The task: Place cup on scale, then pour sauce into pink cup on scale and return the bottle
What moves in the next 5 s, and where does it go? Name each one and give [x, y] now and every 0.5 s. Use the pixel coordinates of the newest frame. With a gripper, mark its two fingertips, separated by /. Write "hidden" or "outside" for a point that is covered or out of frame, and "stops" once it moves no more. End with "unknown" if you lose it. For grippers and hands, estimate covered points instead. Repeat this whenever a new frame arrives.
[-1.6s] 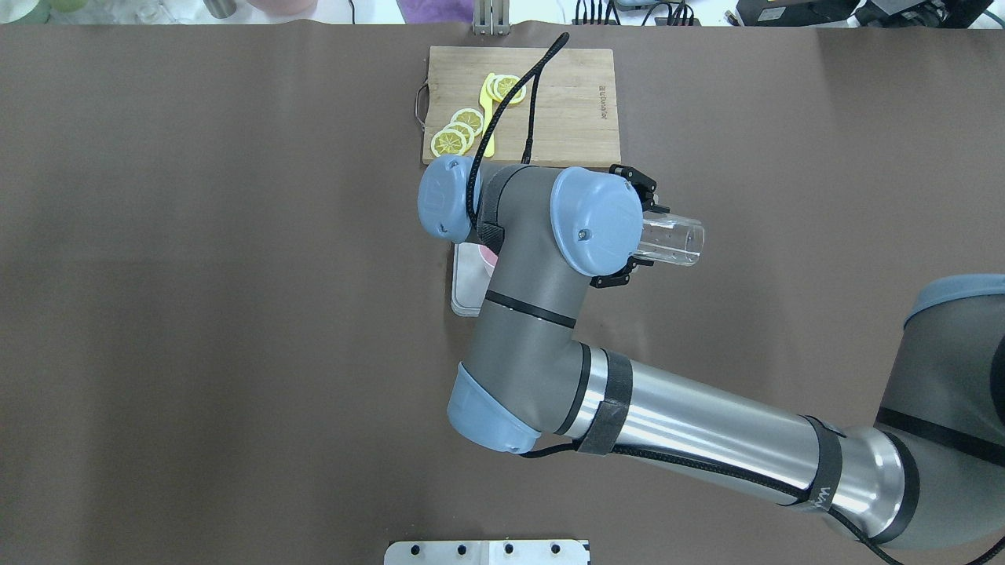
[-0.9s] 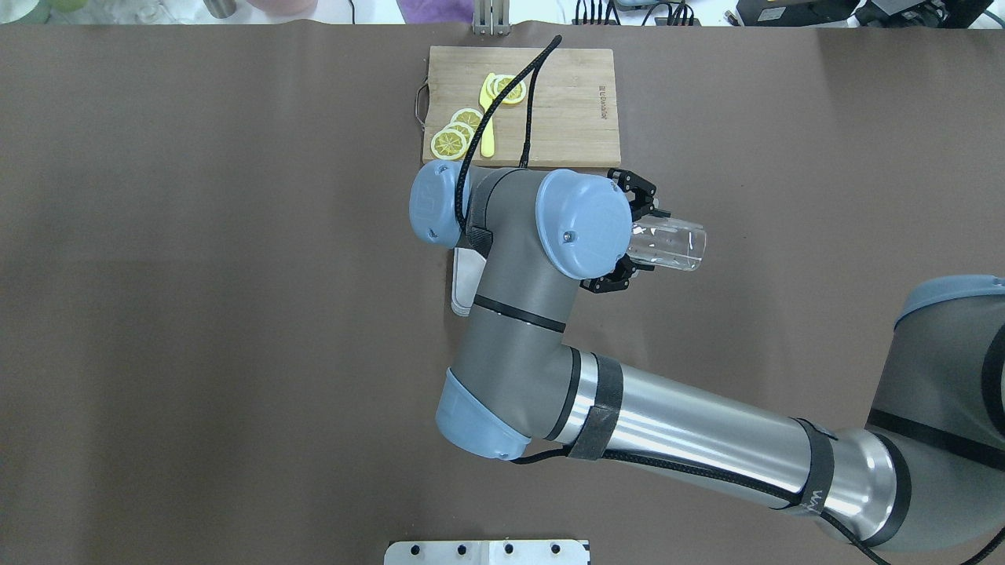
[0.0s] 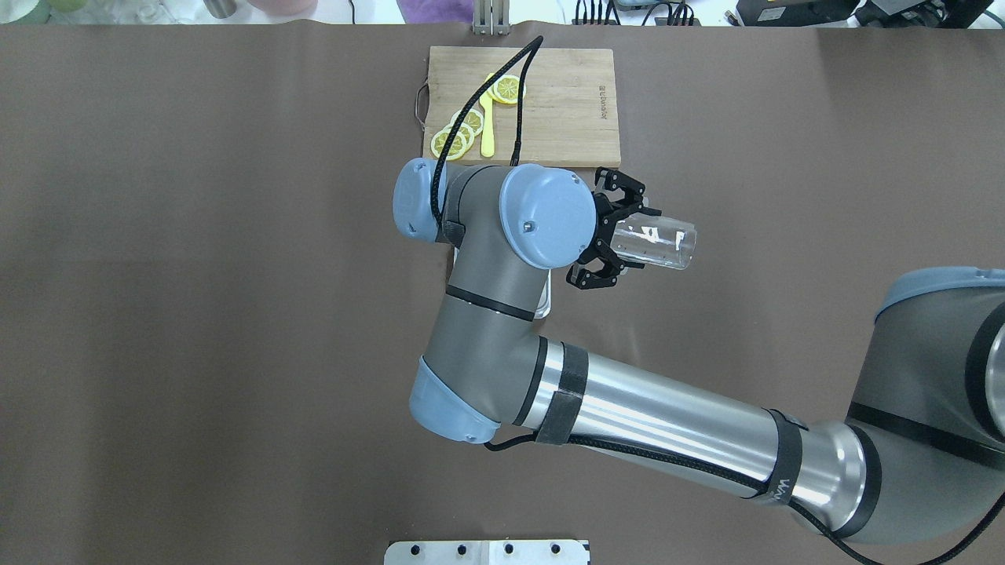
clear glass sauce bottle with metal spout: [625, 237] [625, 238] [624, 239] [619, 243] [614, 247] [610, 252] [613, 255] stops
robot's right gripper: [641, 261]/[655, 216] [640, 260]/[655, 215] [641, 265]/[656, 219] [633, 266]/[648, 220] [630, 268]/[645, 223] [626, 273]/[641, 228] [631, 278]/[645, 232] stops

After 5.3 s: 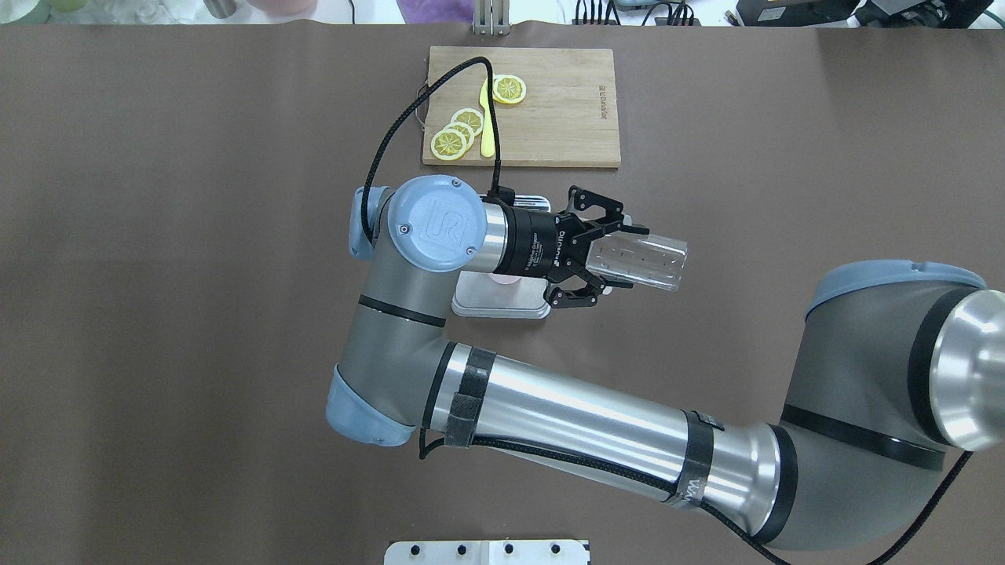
clear glass sauce bottle with metal spout: [617, 257] [617, 257] [617, 256] [617, 256] [617, 257] [617, 256] [615, 254] [614, 250] [619, 239] [649, 232] hidden
robot's right gripper: [632, 279]/[646, 233] [630, 278]/[643, 232] [634, 278]/[647, 231] [632, 279]/[646, 232] [632, 280]/[646, 233] [633, 280]/[647, 233] [631, 277]/[645, 231] [628, 274]/[643, 226] [633, 264]/[649, 216] [660, 260]/[676, 212] [687, 248]/[703, 200]

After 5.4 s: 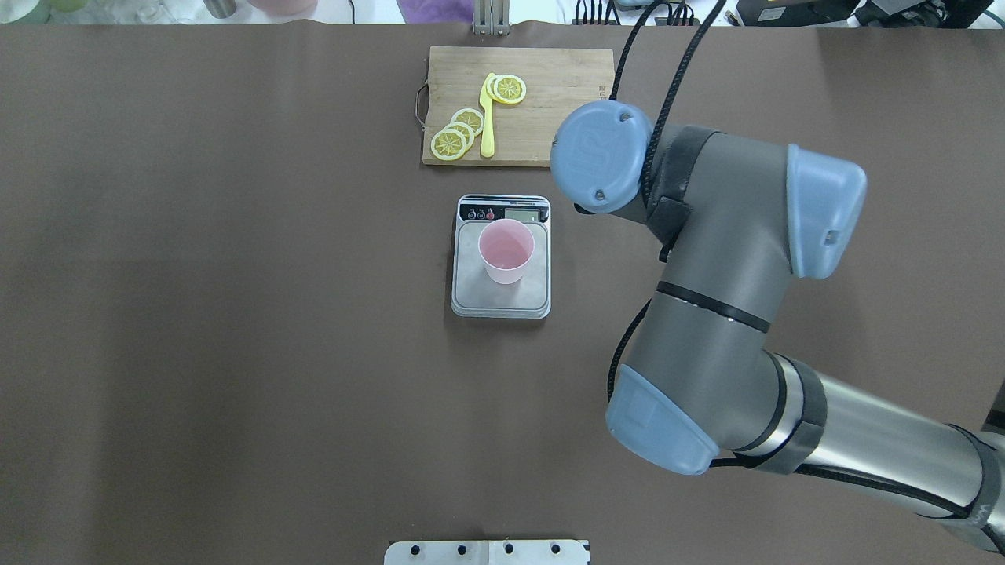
clear glass sauce bottle with metal spout: hidden [707, 180] [734, 178] [735, 184] [746, 195] [746, 197] [757, 206] [781, 211] [795, 207] [801, 208] [804, 211]
robot's right gripper: [707, 237]/[723, 189] [721, 219]/[738, 172] [734, 210]/[752, 167] [735, 218]/[750, 178] [743, 231]/[754, 193] [739, 232]/[751, 197] [741, 236]/[754, 205] [771, 247]/[783, 216] [781, 234]/[795, 202] [787, 237]/[801, 205] [789, 240]/[803, 209]

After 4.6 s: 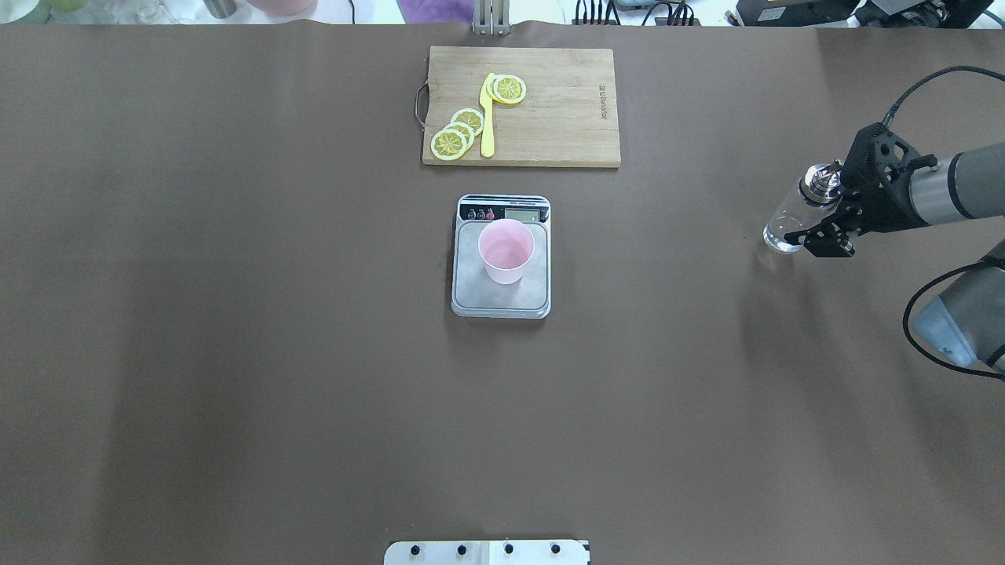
robot's right gripper: [788, 238]/[802, 206] [789, 241]/[803, 209] [789, 241]/[803, 210] [787, 242]/[801, 211] [784, 246]/[797, 215] [785, 249]/[800, 213] [787, 254]/[805, 209] [790, 253]/[809, 209] [806, 258]/[825, 215] [842, 264]/[861, 222] [930, 243]/[958, 207]

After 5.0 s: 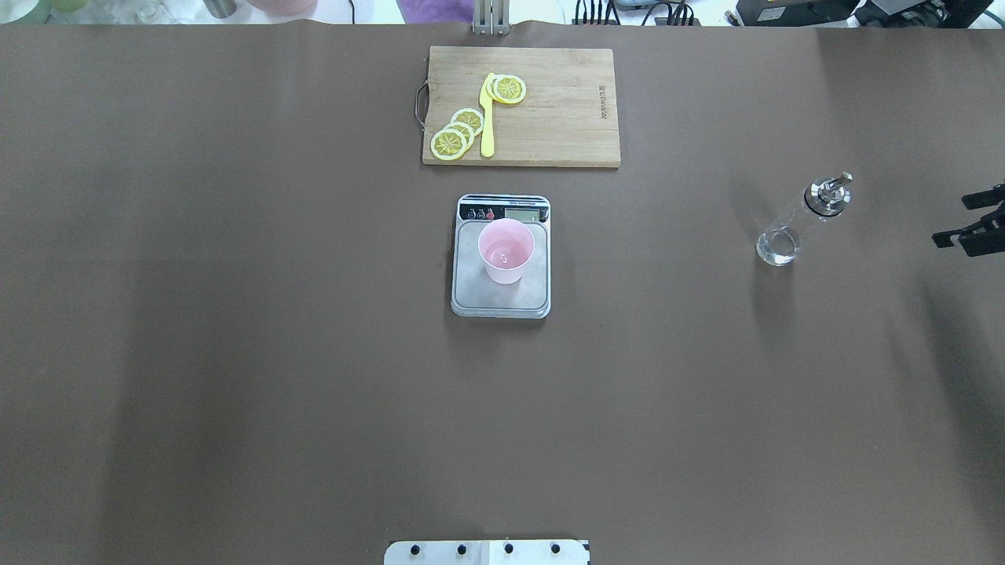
robot's right gripper: [927, 244]/[954, 208] outside outside outside outside outside outside outside outside outside outside

